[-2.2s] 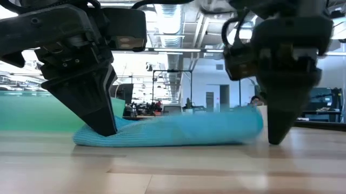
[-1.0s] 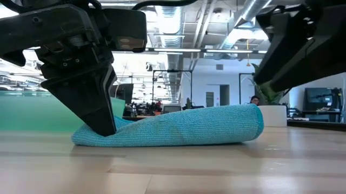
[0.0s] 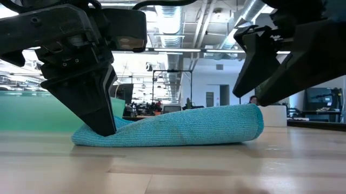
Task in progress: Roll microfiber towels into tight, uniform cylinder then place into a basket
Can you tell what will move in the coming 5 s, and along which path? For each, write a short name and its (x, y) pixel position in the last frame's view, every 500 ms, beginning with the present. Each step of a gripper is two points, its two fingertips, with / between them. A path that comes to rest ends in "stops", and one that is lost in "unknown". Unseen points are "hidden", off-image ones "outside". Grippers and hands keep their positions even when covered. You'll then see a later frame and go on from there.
blue microfiber towel: (172, 128) (167, 133) (166, 132) (164, 130) (166, 130) (168, 130) (176, 131) (185, 132) (194, 134) (196, 140) (178, 116)
robot's left gripper: (97, 153)/(95, 156) (96, 153)/(93, 157) (97, 149)/(93, 153) (100, 108)/(95, 111) (104, 99)/(96, 105) (104, 119)/(81, 135) (102, 139)/(89, 153) (81, 153)/(80, 154) (39, 131)/(37, 130) (40, 161)/(39, 160) outside
robot's right gripper: (260, 103)/(235, 94) (258, 153)/(238, 138) (242, 152)/(241, 151) (249, 153)/(248, 153) (250, 153)/(249, 153) (251, 153)/(249, 153) (255, 155)/(253, 155) (290, 162)/(287, 162) outside outside outside

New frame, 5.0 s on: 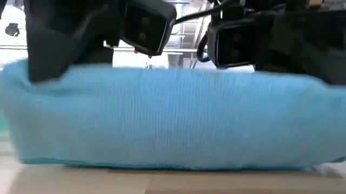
blue microfiber towel: (178, 116) (188, 126) (198, 136) (201, 142) (205, 141) (203, 137) (200, 133) (200, 133) (206, 137) (211, 137) (209, 133)
robot's left gripper: outside (13, 118)/(11, 116) (29, 138)/(27, 136) (60, 148)/(59, 147) (79, 151)/(79, 149) (75, 154)/(67, 147) (59, 122)/(46, 116) (112, 27)/outside (127, 121)/(115, 112) (117, 135)/(114, 131) (140, 74)/(129, 57)

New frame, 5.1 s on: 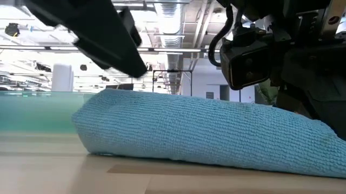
blue microfiber towel: (209, 133) (217, 143) (215, 142) (214, 141) (215, 138) stops
robot's left gripper: (147, 74)/(137, 58) (135, 150)/(130, 150) (114, 170)/(110, 171) (120, 169)/(117, 170) (125, 167)/(124, 167) (130, 165)/(129, 165) (131, 165)/(131, 164) (132, 165)/(132, 164) (134, 163)/(134, 163) (136, 162)/(136, 162) (132, 144)/(126, 136)
robot's right gripper: outside outside outside outside/(331, 144) (295, 4)/(274, 31) (311, 2)/(289, 33) (311, 99)/(296, 122) (307, 131)/(299, 150) (289, 140)/(289, 157) stops

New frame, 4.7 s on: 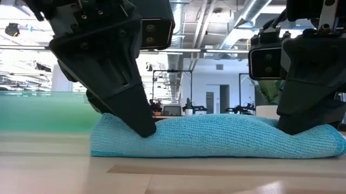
robot's left gripper: (138, 161)/(139, 161) (119, 91)/(108, 71) (146, 63)/(143, 39) (144, 99)/(140, 73) (144, 128)/(142, 109) (131, 171)/(130, 160) (134, 169)/(134, 165) (132, 168)/(132, 168) stops
robot's right gripper: (288, 140)/(288, 157) (288, 140)/(287, 157) (290, 140)/(288, 156) (291, 140)/(288, 156) (290, 139)/(288, 156) (291, 139)/(288, 156) (288, 139)/(286, 155) (307, 140)/(300, 158) (322, 122)/(303, 158) (326, 37)/(294, 79) (296, 76)/(269, 98)

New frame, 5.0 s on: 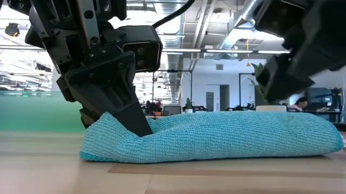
blue microfiber towel: (211, 137) (213, 137) (210, 134) (203, 129) (187, 115) (132, 67) (96, 48) (65, 59) (43, 77) (44, 95) (52, 103)
robot's left gripper: (133, 169)/(133, 168) (133, 169)/(133, 168) (137, 167)/(137, 167) (137, 140)/(136, 139) (115, 120)/(114, 119) (88, 80)/(88, 78) (66, 60)/(65, 59) (48, 58)/(47, 58) (26, 73)/(26, 73) (26, 89)/(26, 89) (28, 89)/(27, 88)
robot's right gripper: (296, 76)/(269, 98) (301, 135)/(275, 146) (321, 163)/(308, 167) (322, 154)/(318, 156) (274, 116)/(270, 118) (189, 56)/(188, 59) (141, 38)/(141, 40) (105, 58)/(105, 60) (79, 75)/(79, 75) (85, 93)/(85, 94) (87, 105)/(88, 105)

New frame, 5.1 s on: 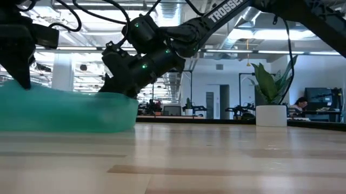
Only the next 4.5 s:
blue microfiber towel: (53, 105) (55, 112) stops
robot's left gripper: (28, 89)/(27, 87) (45, 64)/(45, 60) (47, 64)/(46, 59) (77, 53)/(76, 48) (97, 35)/(97, 35) (109, 36)/(109, 36) (97, 2)/(97, 2) (87, 30)/(87, 30) (83, 33)/(83, 33) (84, 36)/(84, 36)
robot's right gripper: (88, 106)/(89, 107) (90, 106)/(92, 107) (94, 83)/(101, 92) (183, 36)/(173, 51) (256, 8)/(237, 27) (273, 3)/(256, 20) (290, 4)/(271, 21) (287, 28)/(272, 40) (296, 37)/(280, 49) (294, 37)/(278, 49)

